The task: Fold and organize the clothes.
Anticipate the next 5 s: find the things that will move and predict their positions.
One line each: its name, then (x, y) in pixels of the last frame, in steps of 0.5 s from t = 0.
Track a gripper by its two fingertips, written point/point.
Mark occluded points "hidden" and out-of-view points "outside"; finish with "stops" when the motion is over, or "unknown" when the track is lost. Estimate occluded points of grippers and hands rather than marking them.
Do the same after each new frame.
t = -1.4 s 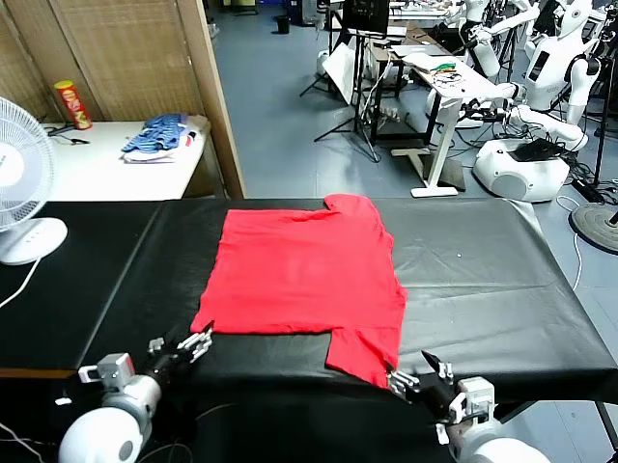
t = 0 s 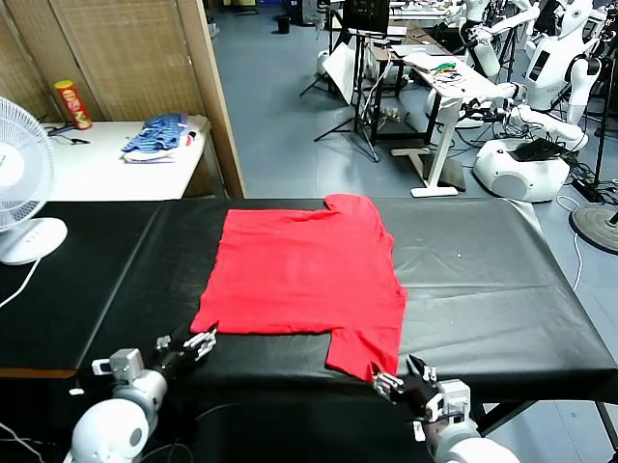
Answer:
red T-shirt: (308, 279) (307, 277) (305, 276) (304, 274) (302, 270) (302, 270) (302, 270) (302, 286) (302, 298) stops
robot's left gripper: (190, 328)/(221, 324) (207, 328)/(210, 327) (199, 351)/(203, 350) (195, 313)/(198, 312) (195, 300)/(199, 299) (181, 310)/(216, 305) (195, 323)/(205, 321) (192, 329)/(195, 328) (174, 349)/(190, 348) (172, 316)/(211, 314) (203, 255)/(235, 253)
robot's right gripper: (395, 362)/(367, 365) (389, 365)/(386, 365) (412, 344)/(408, 344) (400, 285)/(397, 285) (389, 284)/(380, 286) (411, 301)/(377, 310) (395, 318)/(390, 319) (408, 343)/(405, 343) (418, 349)/(393, 355) (432, 270)/(394, 277) (412, 227)/(379, 230)

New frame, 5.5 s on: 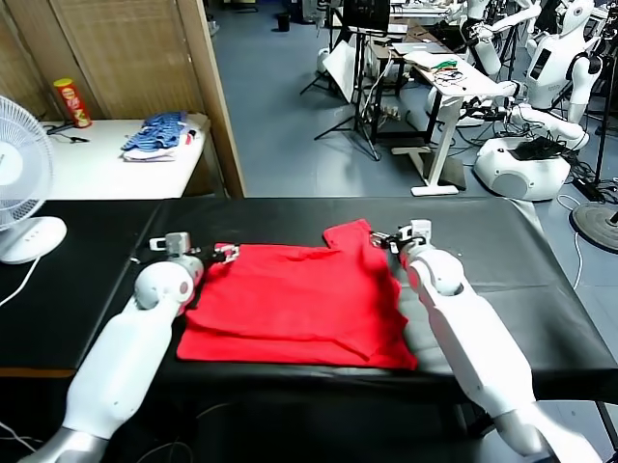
red T-shirt: (302, 302) (302, 302) (302, 302) (299, 309) (295, 316) (293, 323) stops
robot's left gripper: (212, 247)/(241, 244) (216, 247)/(236, 244) (226, 246)/(229, 246) (213, 239)/(215, 239) (194, 269)/(197, 269) (184, 296)/(187, 296) (176, 309)/(201, 313) (185, 286)/(219, 284) (196, 288)/(223, 284) (201, 283)/(204, 283) (184, 280)/(209, 278)
robot's right gripper: (395, 228)/(365, 230) (382, 236)/(357, 238) (368, 231)/(366, 231) (382, 241)/(379, 241) (383, 276)/(381, 277) (380, 303)/(378, 304) (407, 289)/(377, 297) (404, 271)/(370, 276) (394, 278)/(365, 282) (383, 280)/(380, 281) (400, 281)/(374, 284)

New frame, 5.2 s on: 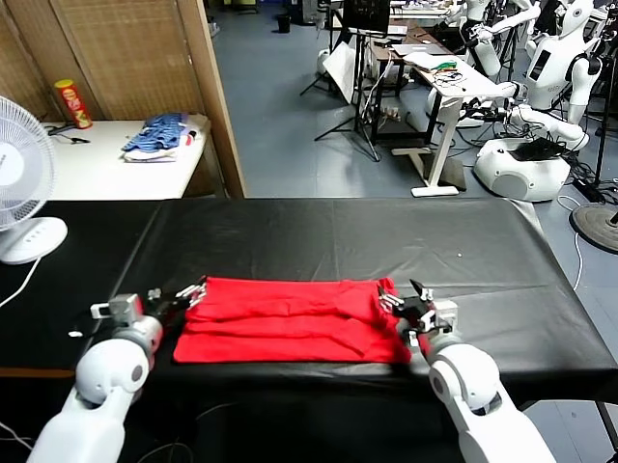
red T-shirt: (292, 322) (292, 322) (294, 321) (259, 320) (212, 317) (251, 313) (260, 317) stops
robot's left gripper: (175, 282)/(209, 278) (180, 311)/(214, 305) (205, 323)/(213, 321) (172, 315)/(176, 315) (129, 297)/(134, 298) (252, 295)/(255, 295) (283, 304)/(286, 304) (294, 297)/(325, 295) (229, 280)/(264, 279) (206, 293)/(241, 289) (204, 307)/(233, 296)
robot's right gripper: (407, 281)/(373, 286) (401, 281)/(365, 286) (394, 280)/(359, 287) (395, 280)/(359, 287) (395, 289)/(359, 295) (404, 295)/(367, 299) (399, 294)/(363, 298) (376, 290)/(342, 298) (313, 285)/(281, 302) (344, 279)/(311, 296) (356, 282)/(322, 297)

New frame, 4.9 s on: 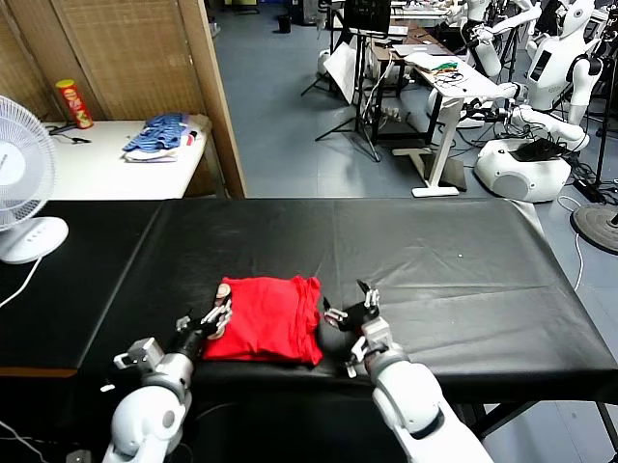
red T-shirt: (264, 319) (264, 319) (259, 316) (182, 301) (142, 296) (175, 305) (201, 312) (222, 315) (235, 313) (248, 311) (248, 311)
robot's left gripper: (204, 305)/(235, 296) (213, 320)/(234, 303) (221, 307)/(223, 305) (152, 285)/(156, 286) (99, 262)/(103, 263) (236, 300)/(242, 302) (236, 281)/(274, 293) (210, 290)/(251, 298) (196, 306)/(238, 312) (174, 333)/(217, 335) (164, 384)/(209, 385)
robot's right gripper: (353, 283)/(319, 298) (357, 280)/(322, 294) (362, 280)/(327, 294) (375, 287)/(338, 299) (370, 295)/(333, 307) (364, 306)/(329, 320) (308, 321)/(276, 334) (273, 318)/(254, 325) (314, 293)/(303, 301) (379, 280)/(344, 301) (424, 364)/(380, 374)

